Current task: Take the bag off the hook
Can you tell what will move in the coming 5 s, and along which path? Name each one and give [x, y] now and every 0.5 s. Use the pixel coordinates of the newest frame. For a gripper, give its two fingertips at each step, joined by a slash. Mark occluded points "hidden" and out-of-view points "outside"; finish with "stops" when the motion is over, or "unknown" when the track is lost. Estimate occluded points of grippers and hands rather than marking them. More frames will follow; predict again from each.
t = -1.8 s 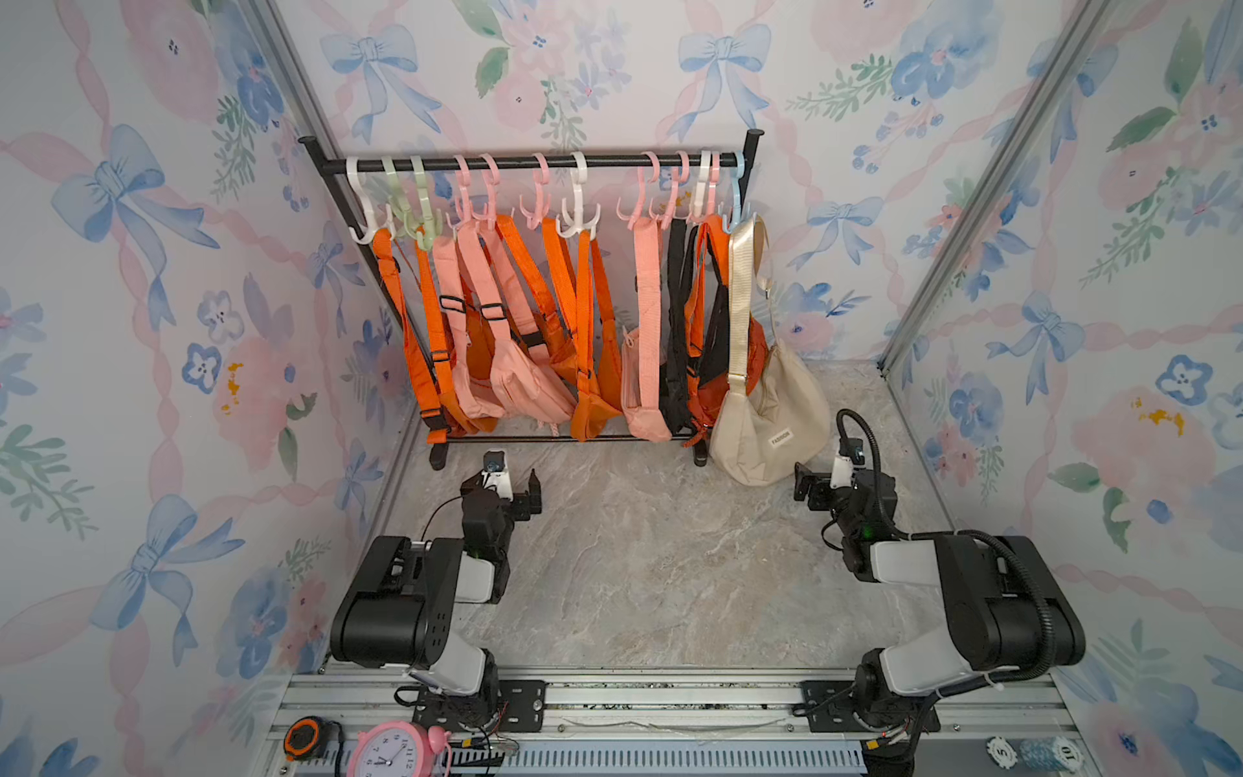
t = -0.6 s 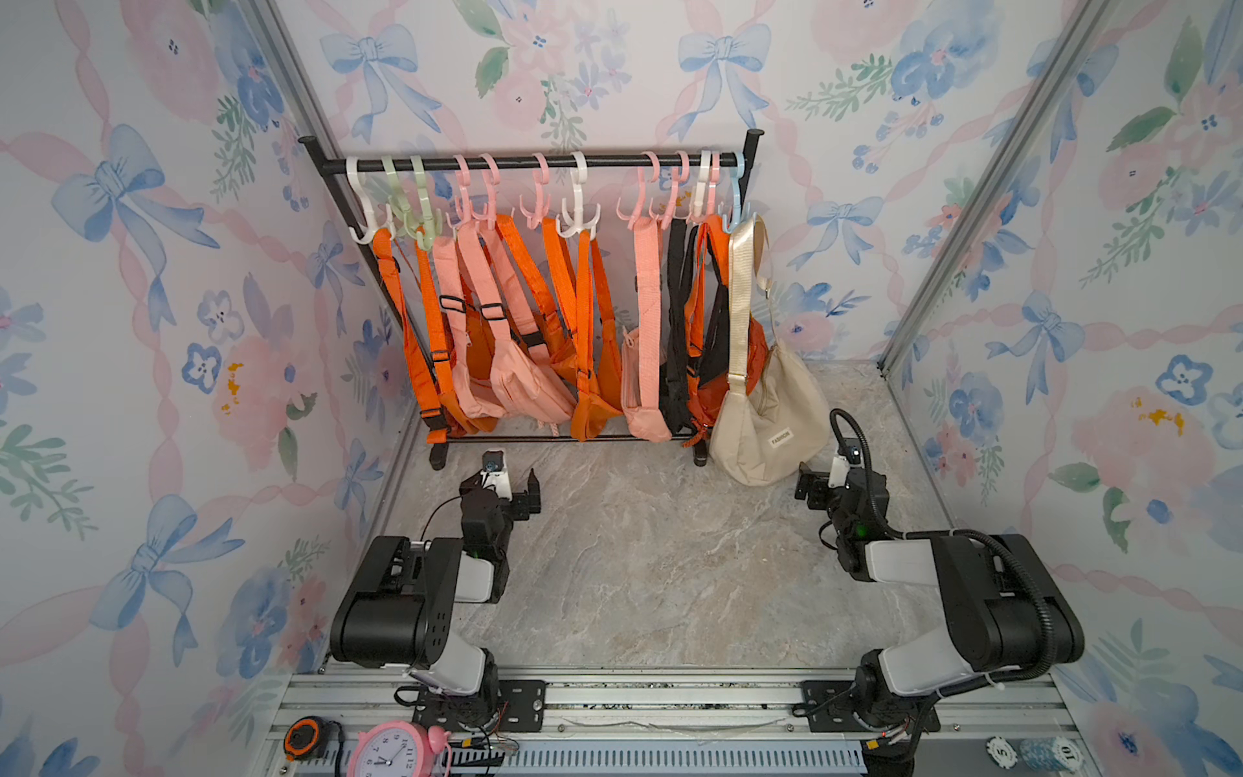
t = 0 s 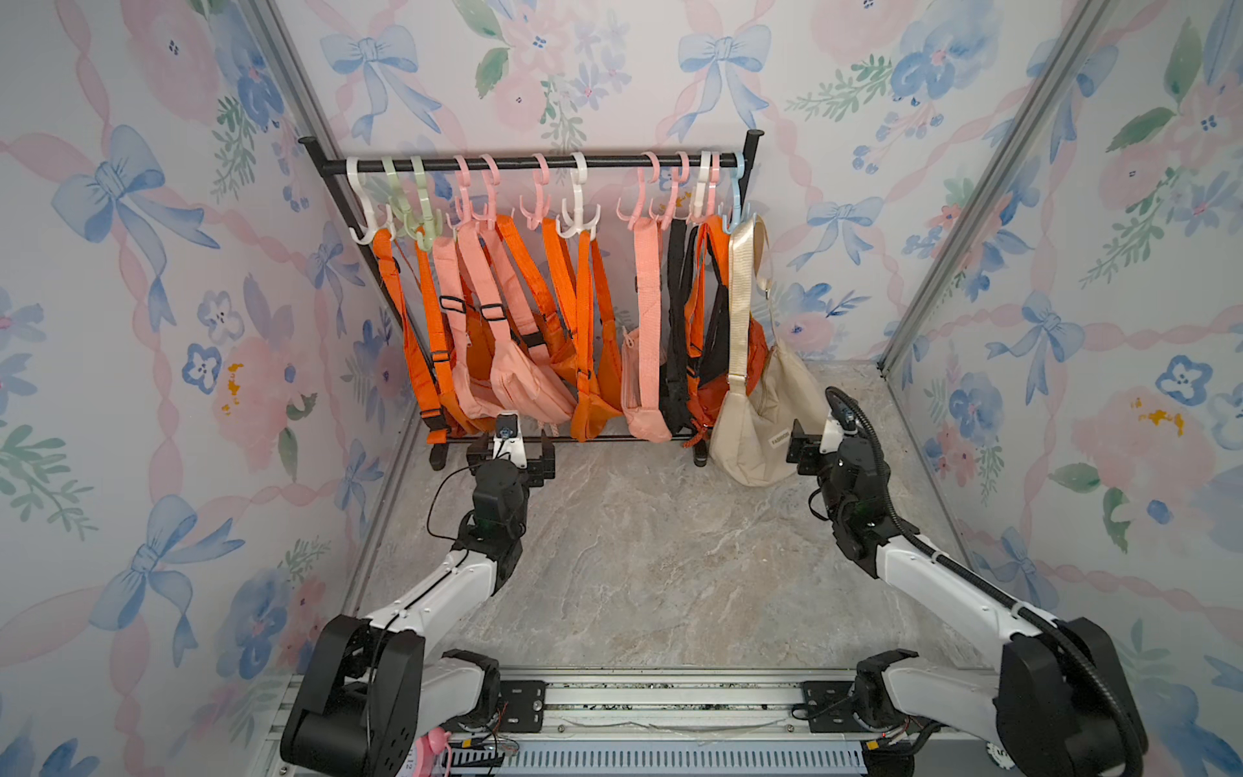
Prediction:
black clothes rack: [544, 287] [544, 287] [544, 287] [544, 287] [541, 285] [540, 284] [541, 284] [568, 288] [616, 296] [638, 299] [641, 299]
beige shoulder bag: [767, 394] [767, 394] [767, 394] [767, 391] [765, 384] [762, 378] [759, 377] [778, 383] [816, 395] [835, 403] [841, 406]
dark orange sling bag: [719, 357] [719, 357] [719, 357] [719, 356] [716, 352] [715, 350] [715, 351] [736, 356] [776, 365] [796, 370] [801, 371]
robot's left gripper: [491, 433]/[543, 433] [510, 433]/[561, 435] [521, 454]/[570, 461] [531, 457]/[578, 467] [538, 459]/[583, 469] [541, 460]/[586, 470] [541, 460]/[586, 470] [542, 461]/[586, 470] [550, 462]/[594, 469] [564, 446]/[609, 454] [565, 407]/[613, 415]
robot's right gripper: [795, 422]/[843, 422] [755, 383]/[762, 381] [692, 347]/[698, 346] [714, 309]/[718, 309] [707, 304]/[713, 305] [703, 303]/[718, 305] [703, 304]/[709, 304] [713, 309]/[718, 309] [764, 320]/[769, 320] [796, 325]/[803, 326] [796, 321]/[825, 330]

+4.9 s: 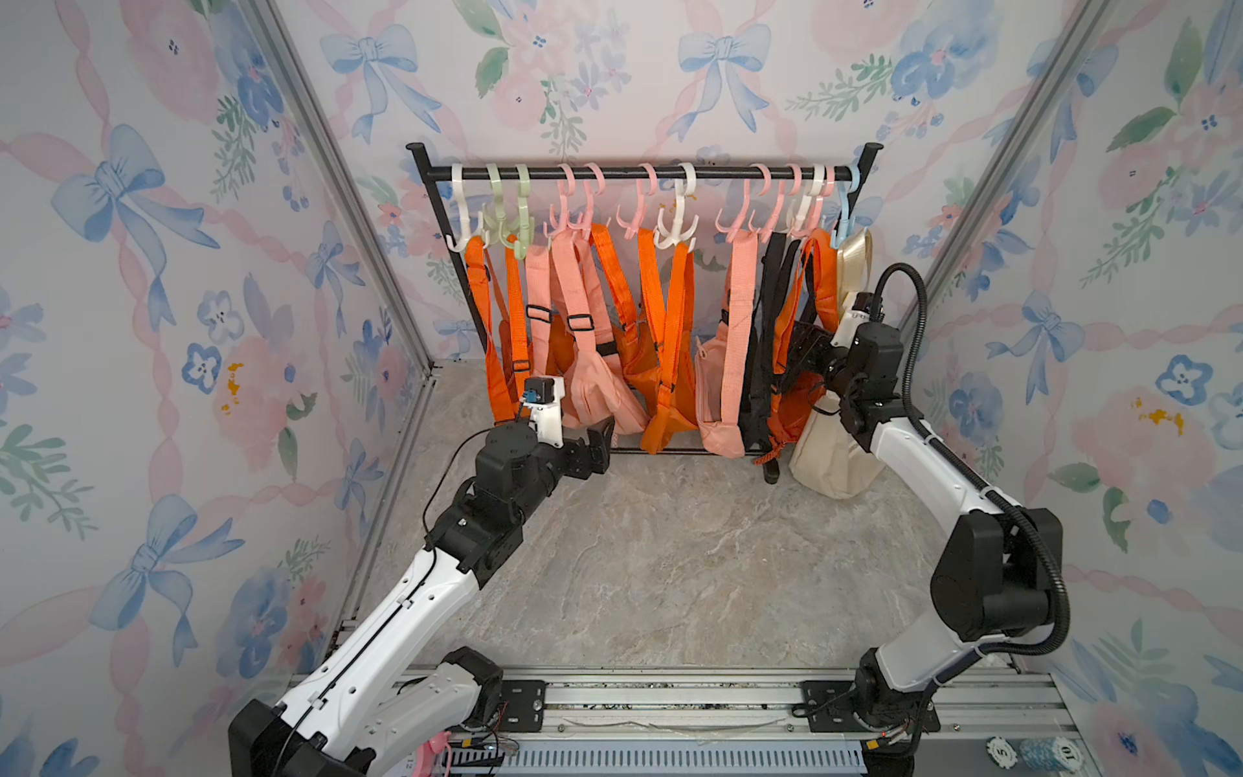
beige shoulder bag: [841, 406] [843, 408] [844, 408] [844, 408] [845, 408] [844, 408] [837, 412] [818, 428] [815, 428] [821, 422] [827, 416]
robot's left gripper: [565, 413]/[612, 421] [587, 376]/[635, 386] [694, 368]/[739, 387] [781, 362]/[821, 379] [812, 354]/[848, 366] [830, 366]/[831, 366] [841, 351]/[842, 352] [812, 358]/[813, 358] [809, 358]/[810, 358] [811, 354]/[811, 354] [813, 332]/[814, 332]
robot's right gripper: [793, 322]/[819, 330] [815, 347]/[850, 357] [897, 380]/[921, 401] [898, 357]/[912, 383] [913, 349]/[928, 375] [904, 350]/[922, 374] [887, 328]/[908, 345] [849, 302]/[880, 304] [852, 275]/[872, 277] [848, 279]/[849, 279] [865, 262]/[865, 262]

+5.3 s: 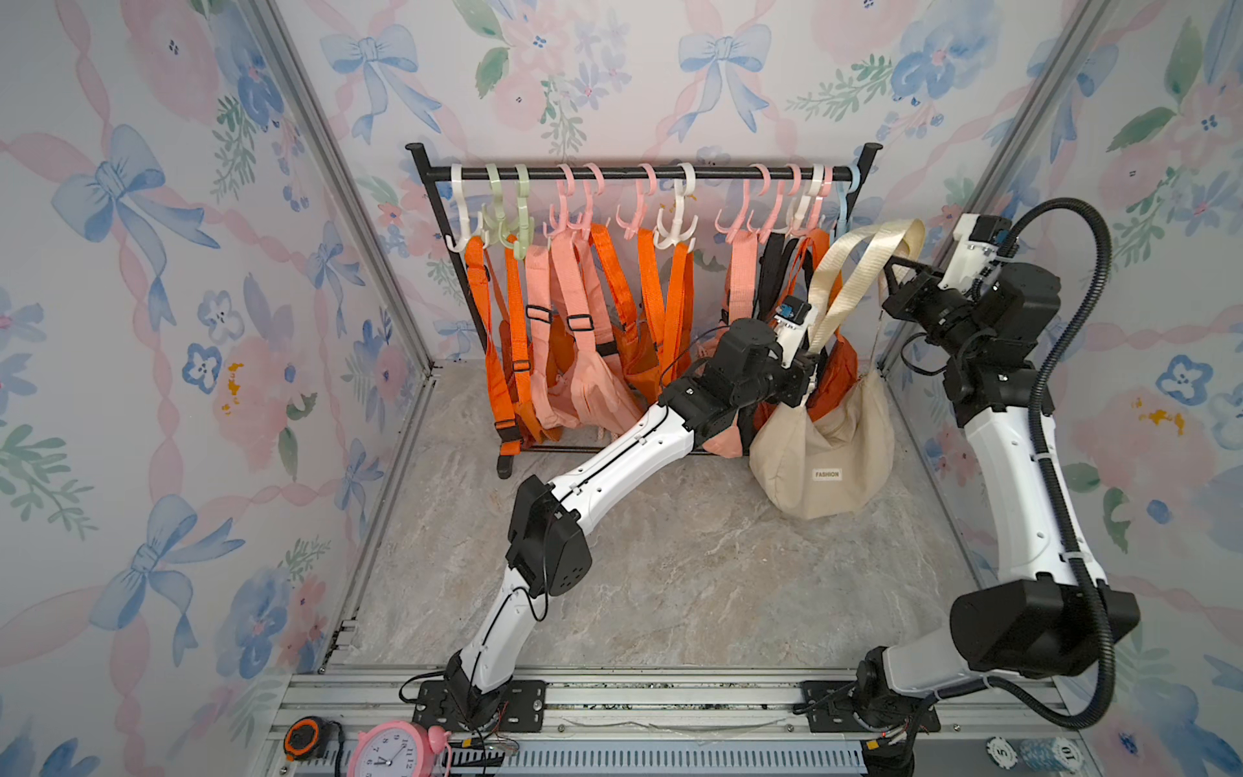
beige shoulder bag: [831, 412] [839, 441] [870, 501] [890, 556] [859, 574] [829, 566] [827, 556] stops
robot's left gripper: [819, 357]/[819, 357] [822, 392]/[822, 393] [848, 487]/[849, 488] [857, 533]/[857, 533] [819, 522]/[819, 522] [803, 497]/[804, 497] [795, 491]/[795, 491] [785, 477]/[801, 489] [784, 486]/[811, 508] [778, 450]/[799, 466] [795, 393]/[806, 402]
robot's right gripper: [886, 260]/[886, 260] [944, 297]/[944, 297] [987, 380]/[988, 380] [1043, 442]/[1043, 442] [939, 449]/[940, 449] [921, 444]/[921, 444] [896, 456]/[900, 458] [884, 436]/[907, 455] [876, 400]/[909, 422] [865, 379]/[894, 390] [846, 337]/[871, 345]

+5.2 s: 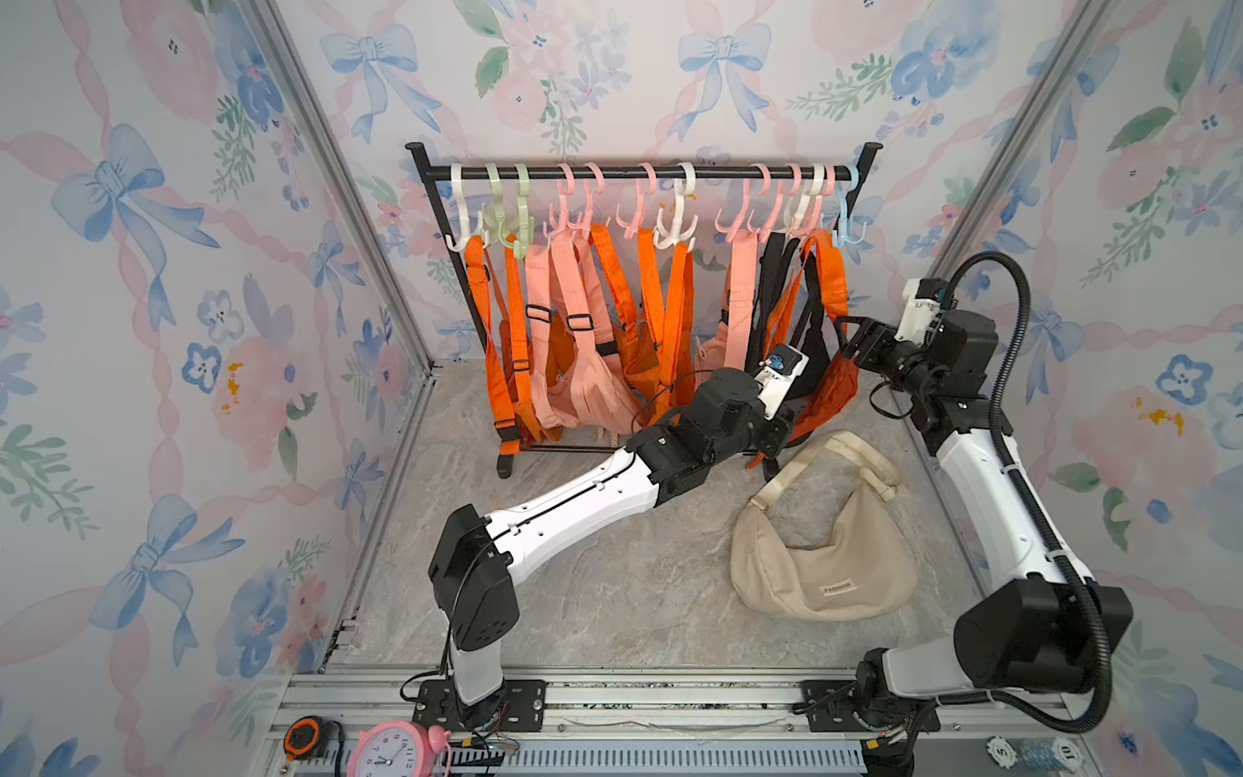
robot's left gripper: [789, 393]/[805, 406] [755, 417]/[782, 438] [731, 416]/[758, 436] [733, 393]/[761, 411] [758, 330]/[788, 347] [787, 305]/[816, 321] [778, 314]/[804, 326] [787, 316]/[807, 325] [800, 316]/[802, 317] [805, 319]/[805, 319] [804, 316]/[816, 322]
robot's right gripper: [835, 320]/[864, 327] [820, 274]/[849, 274] [813, 276]/[823, 276] [826, 273]/[826, 273] [846, 276]/[846, 276] [851, 277]/[851, 277] [849, 282]/[849, 282] stops

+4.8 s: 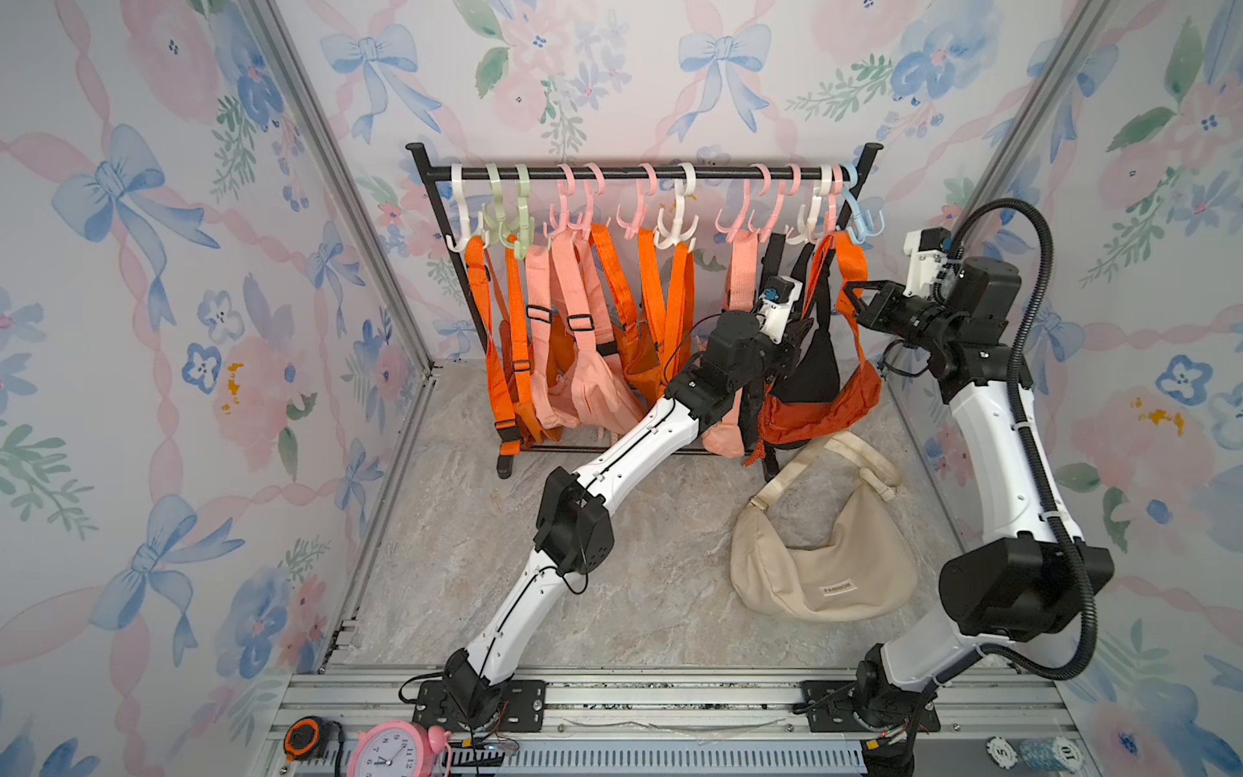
dark orange sling bag: [820, 365] [820, 365] [819, 365] [818, 365] [819, 355] [817, 340] [823, 350] [838, 417] [869, 499] [877, 557] [856, 567]
robot's left gripper: [803, 315]/[814, 321] [805, 316]/[817, 323] [792, 309]/[797, 311] [797, 312]/[798, 312] [799, 301]/[799, 301] [802, 275]/[802, 275] [821, 280]/[821, 280] [796, 344]/[796, 345] [813, 425]/[813, 425] [820, 482]/[821, 483] [824, 491]/[825, 492]
robot's right gripper: [846, 286]/[846, 286] [846, 286]/[846, 286] [844, 286]/[844, 286] [840, 287]/[840, 287] [836, 274]/[836, 274] [826, 275]/[826, 275] [855, 283]/[855, 283] [893, 338]/[893, 338] [961, 420]/[962, 420] [1046, 490]/[1047, 490] [940, 476]/[940, 476]

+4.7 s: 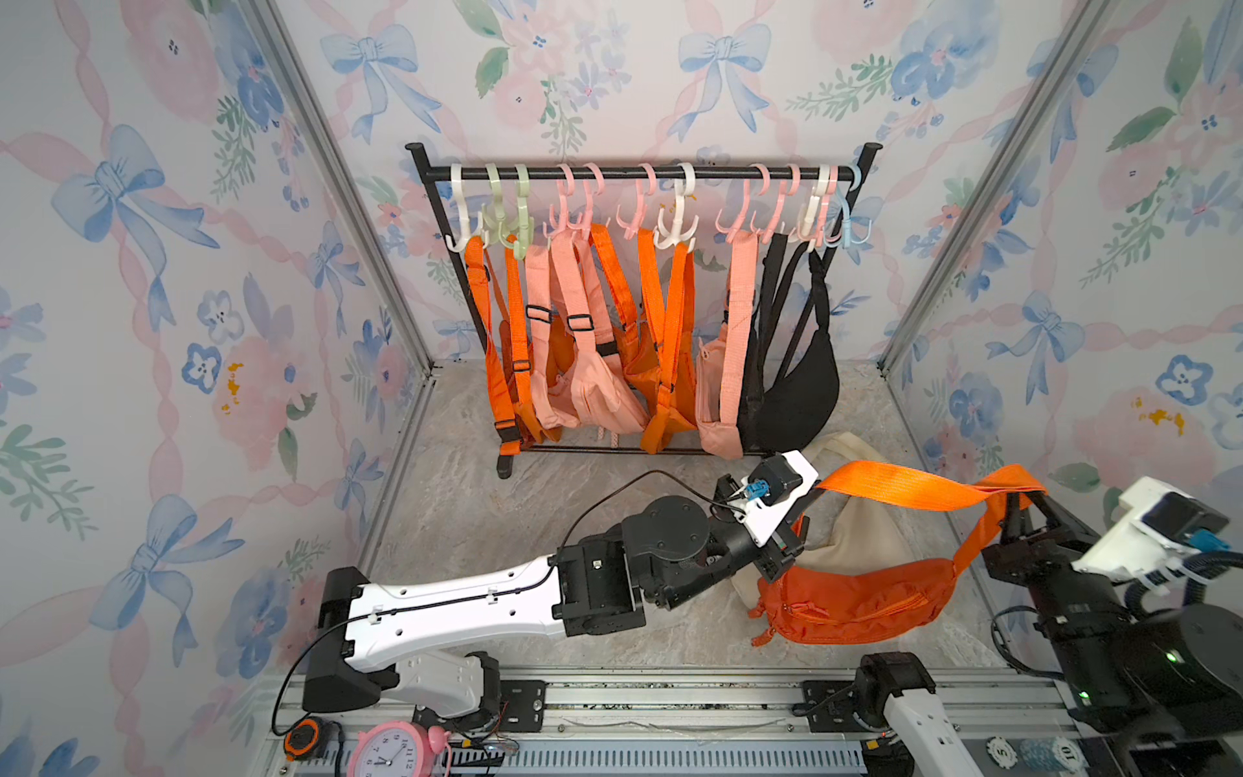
dark orange sling bag: [874, 573] [845, 562] [827, 551] [820, 538] stops
robot's left gripper: [821, 486]/[822, 486] [816, 495]/[817, 495] [804, 458]/[805, 458] [816, 457]/[817, 458] [807, 447]/[808, 447] [794, 439]/[807, 449] [808, 413]/[824, 426] [779, 412]/[799, 426] [806, 347]/[829, 358] [777, 358]/[797, 367] [758, 365]/[777, 373]
robot's right gripper: [1009, 485]/[1009, 485] [931, 471]/[931, 471] [917, 471]/[917, 471] [900, 460]/[900, 460] [897, 468]/[899, 470] [892, 457]/[911, 476] [897, 432]/[923, 456] [874, 407]/[904, 423] [849, 405]/[879, 417] [832, 408]/[862, 417] [825, 407]/[854, 416]

